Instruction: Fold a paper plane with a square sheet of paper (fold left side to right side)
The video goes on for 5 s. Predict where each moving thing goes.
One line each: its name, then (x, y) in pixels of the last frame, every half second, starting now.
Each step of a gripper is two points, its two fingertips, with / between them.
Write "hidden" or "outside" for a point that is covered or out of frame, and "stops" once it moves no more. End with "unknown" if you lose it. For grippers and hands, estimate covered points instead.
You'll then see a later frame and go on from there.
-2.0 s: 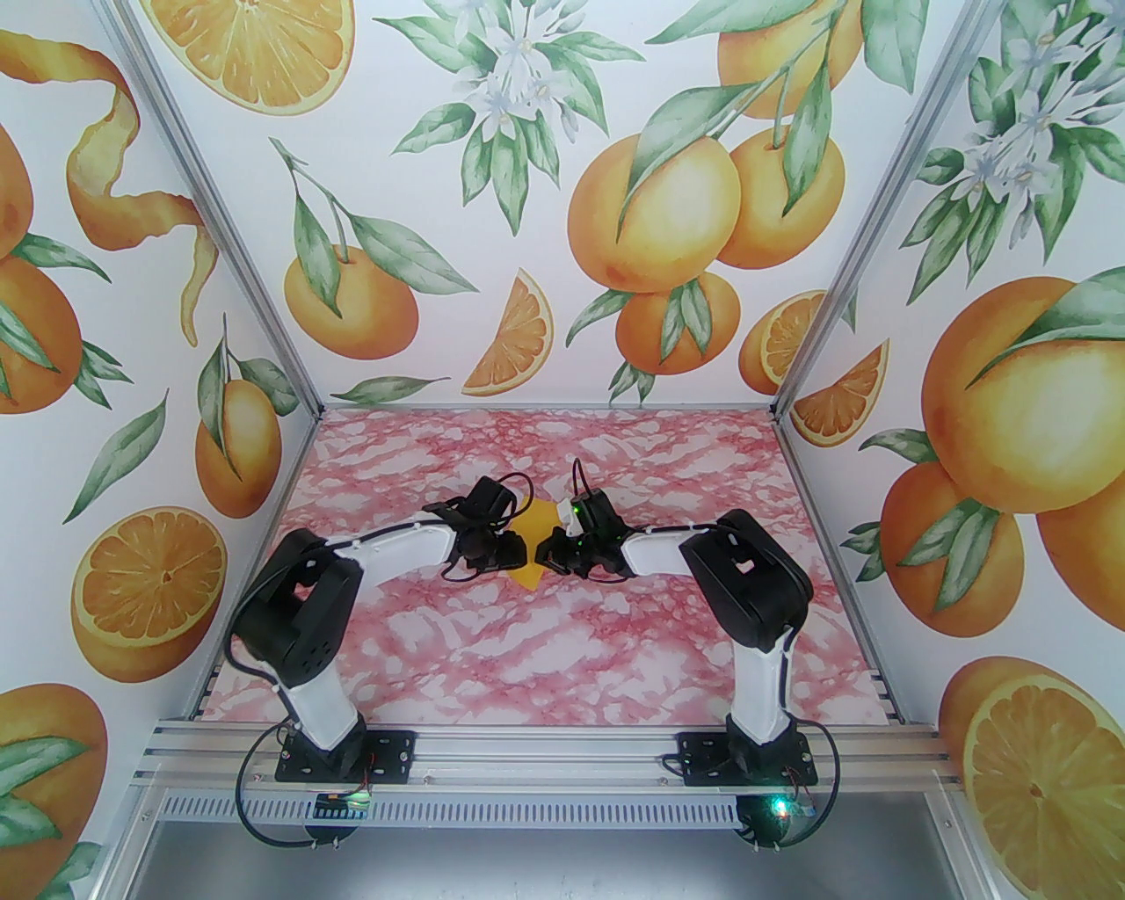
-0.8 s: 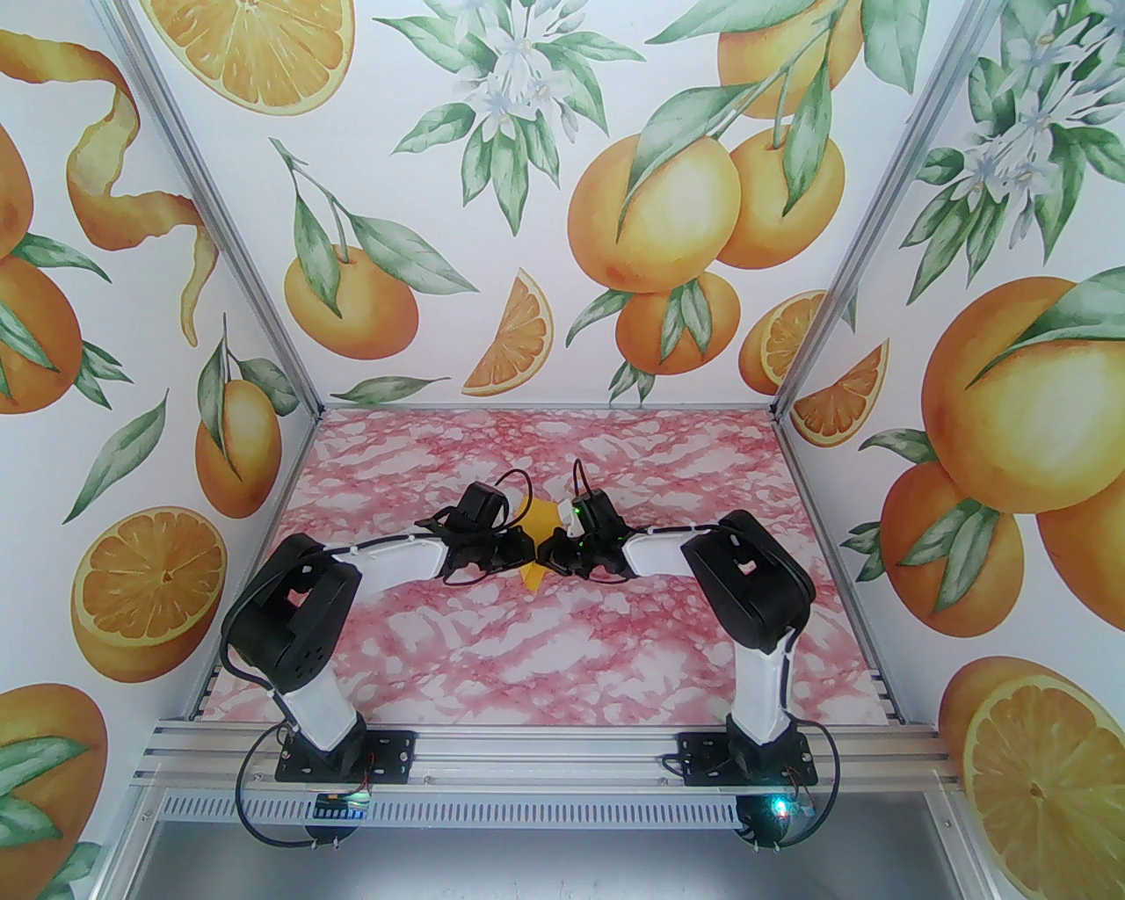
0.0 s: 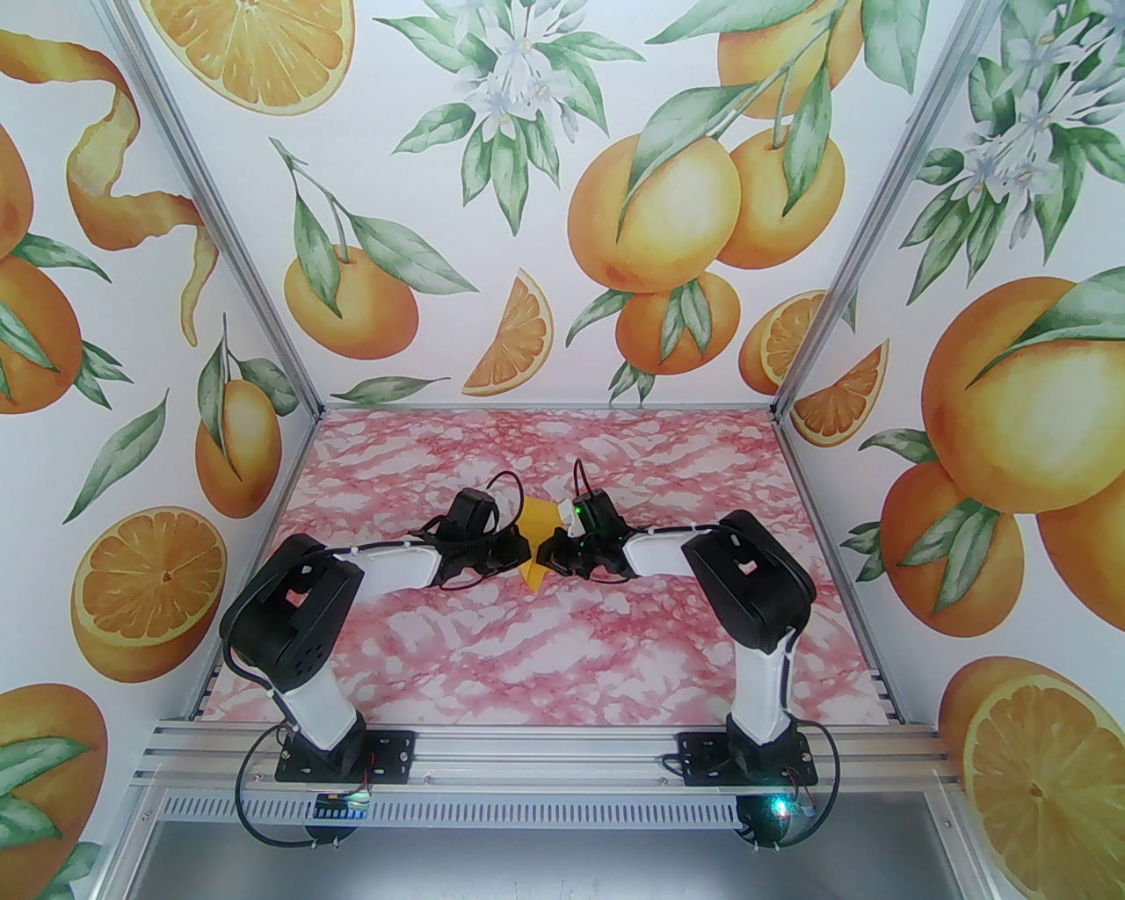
left gripper: (529, 557)/(529, 550) (530, 558)/(530, 551) (531, 559)/(531, 552) (531, 559)/(531, 552) (531, 559)/(531, 552) (534, 562)/(532, 555) (537, 569)/(535, 562) (538, 573)/(536, 566) stops

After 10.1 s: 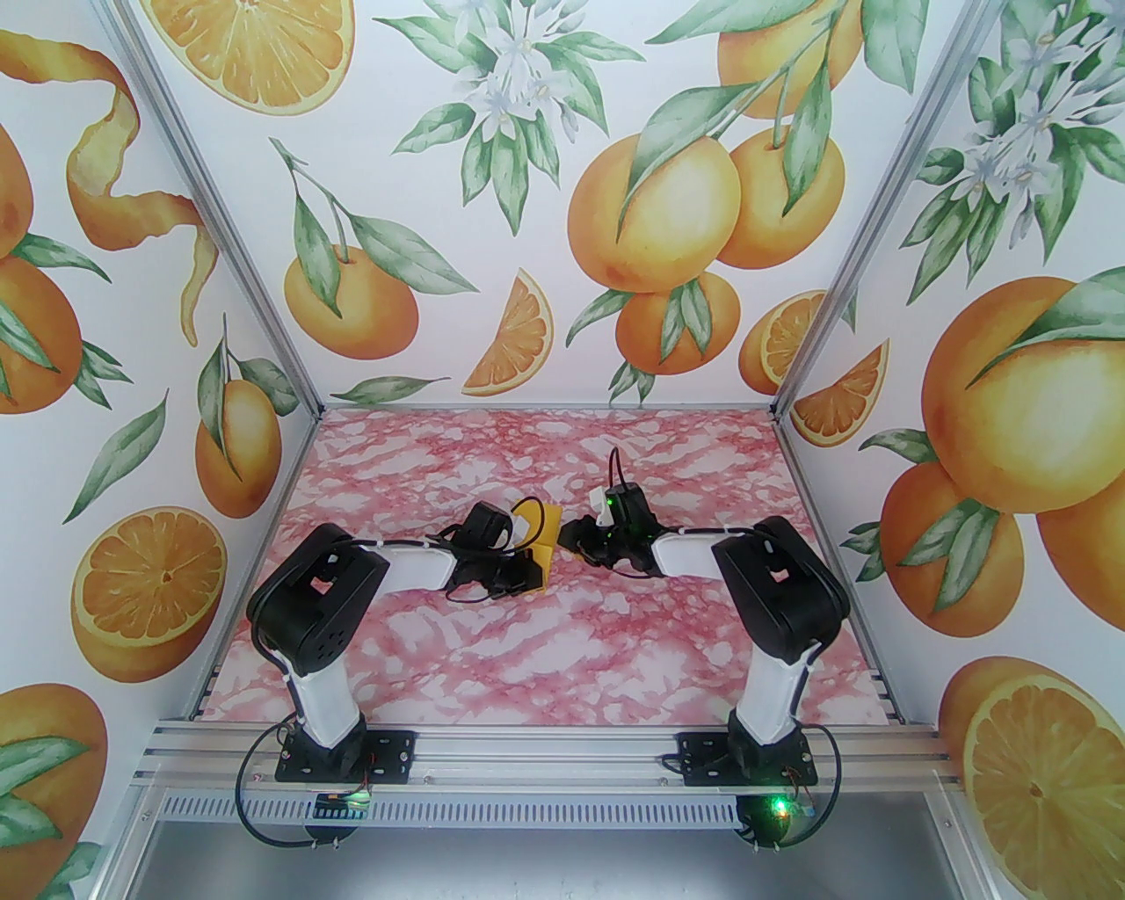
left gripper: (541, 585)/(541, 578) (541, 585)/(541, 578) (543, 584)/(543, 577) (543, 584)/(543, 577) (545, 583)/(544, 576) (547, 580)/(546, 573) (546, 570)/(545, 563) (541, 554)/(541, 547) stops

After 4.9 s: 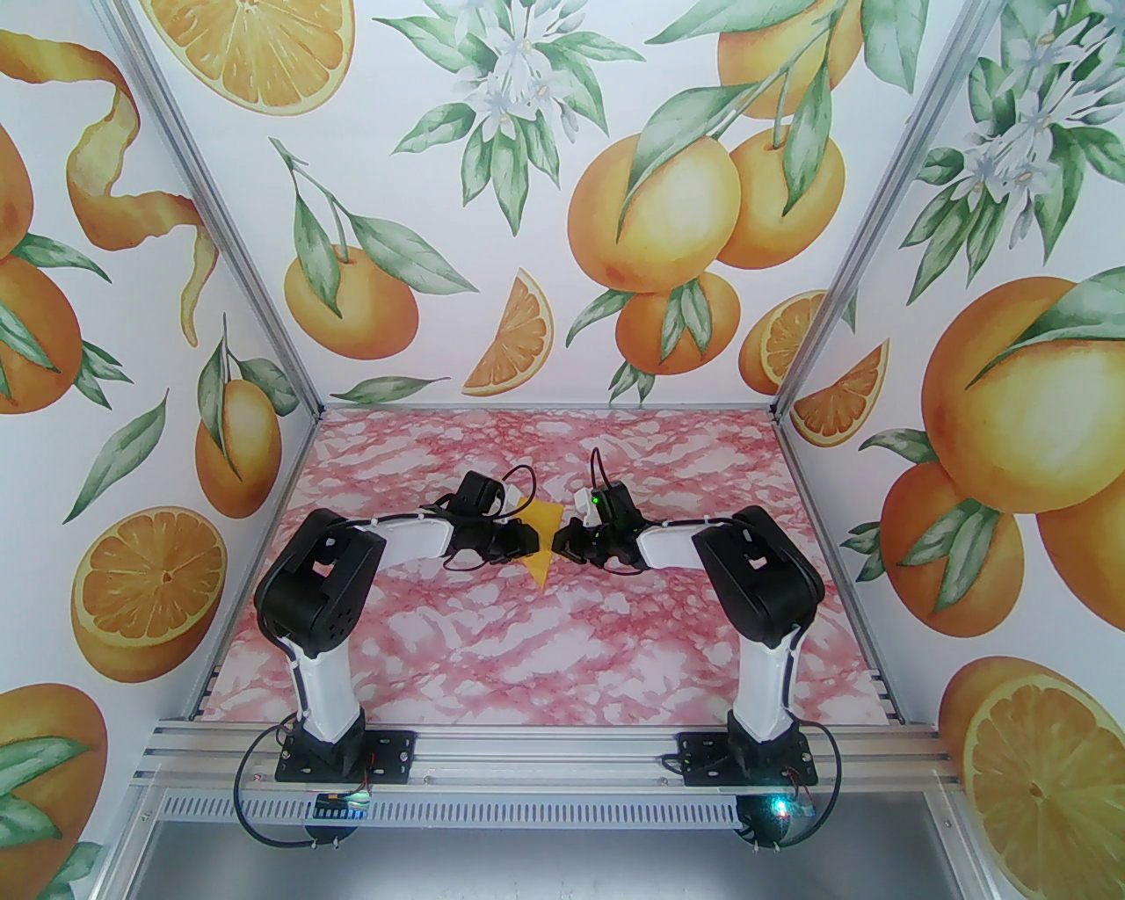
right gripper: (552, 548)/(554, 541) (552, 550)/(554, 543) (550, 548)/(551, 541) (545, 545)/(546, 538) (545, 547)/(545, 540) (529, 553)/(531, 546) (529, 568)/(530, 561) (536, 569)/(536, 562) (539, 573)/(539, 566) (545, 581)/(546, 574) (553, 591)/(554, 584)

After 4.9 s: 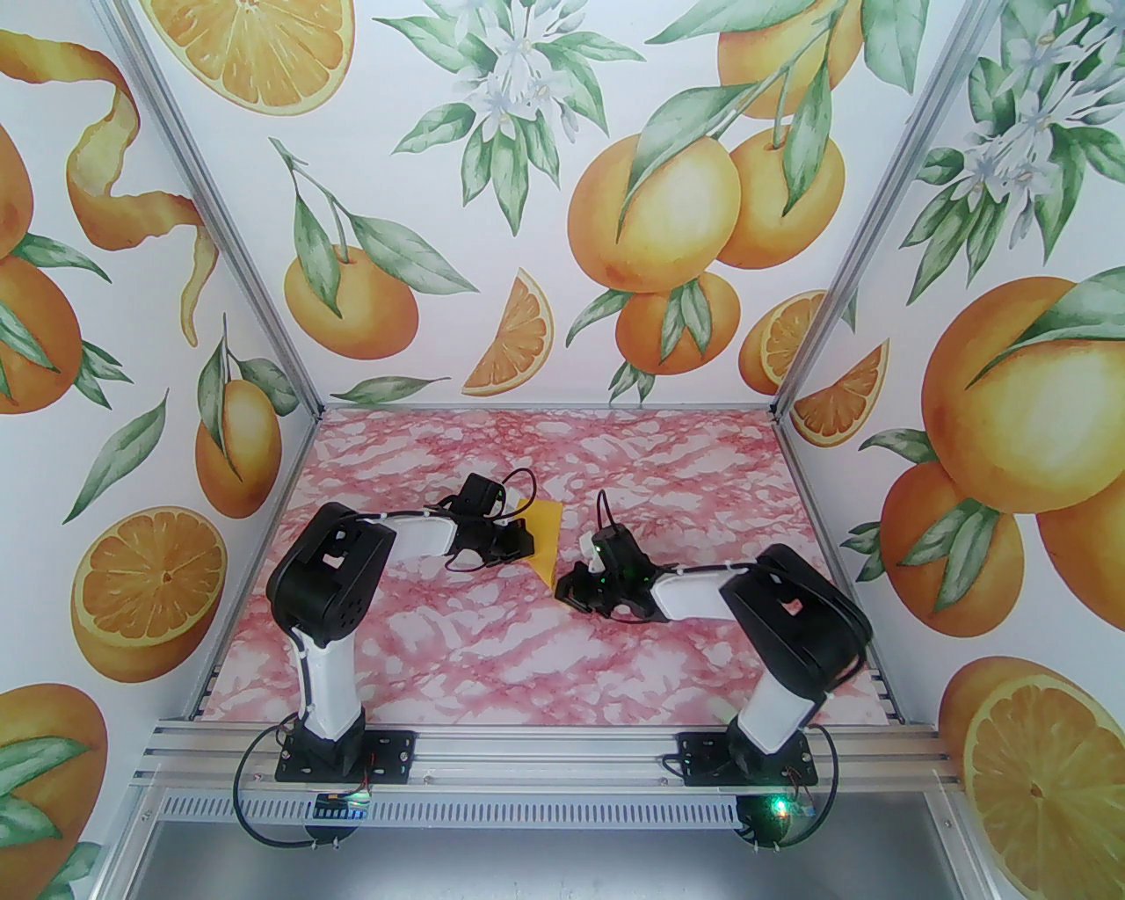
left gripper: (534, 552)/(534, 545) (534, 552)/(534, 545) (536, 550)/(536, 543) (538, 547)/(537, 540) (535, 553)/(535, 546) (523, 541)/(523, 534) (511, 530)/(511, 523) (504, 517)/(504, 510) (518, 533)/(516, 526) (524, 539)/(524, 532) (529, 545)/(529, 538)
right gripper: (556, 596)/(556, 589) (545, 570)/(547, 563) (542, 574)/(544, 567) (541, 575)/(543, 568) (542, 575)/(543, 568) (542, 575)/(544, 568) (543, 575)/(544, 568) (541, 565)/(543, 558) stops

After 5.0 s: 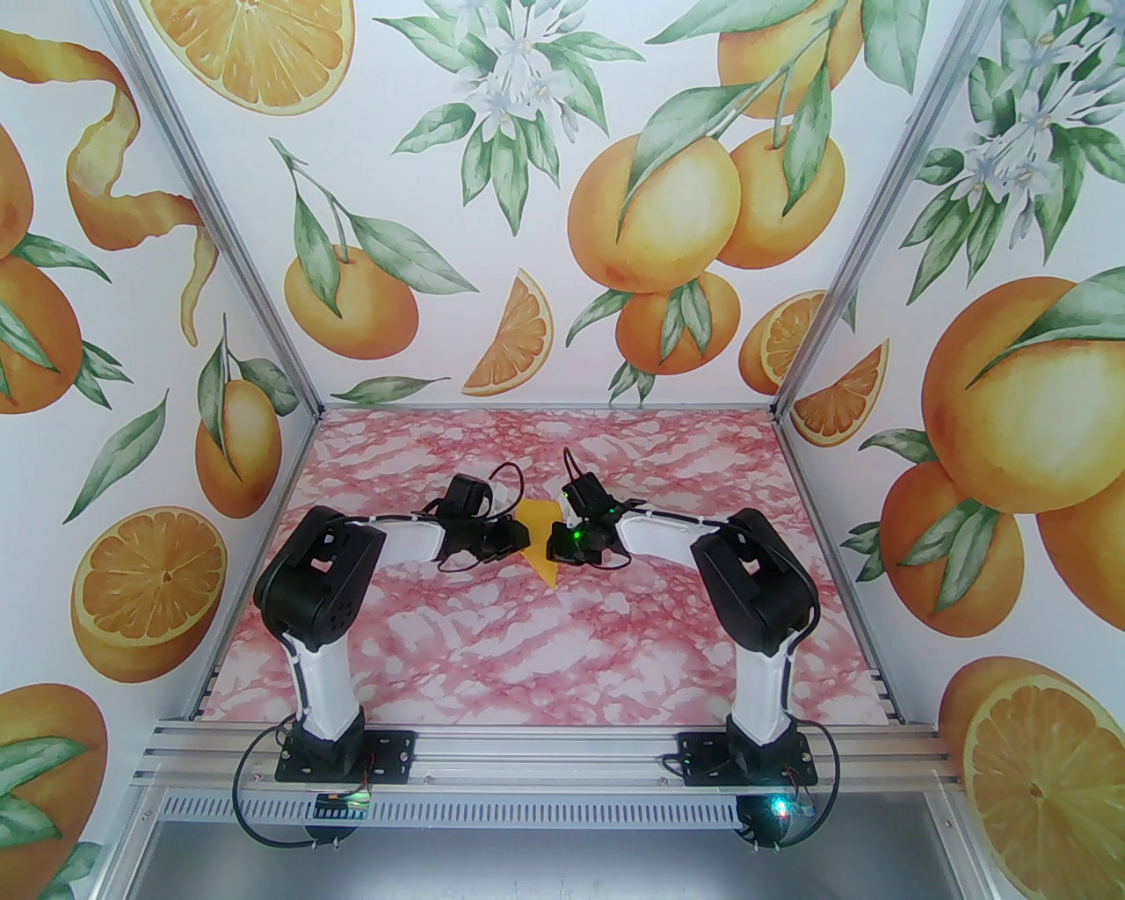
left gripper: (529, 545)/(529, 538) (529, 548)/(527, 541) (531, 550)/(529, 543) (534, 550)/(533, 543) (531, 543)/(529, 536) (536, 534)/(536, 526) (541, 536)/(541, 527) (538, 535)/(538, 526) (534, 534)/(534, 524) (529, 533)/(527, 519) (530, 529)/(526, 505)

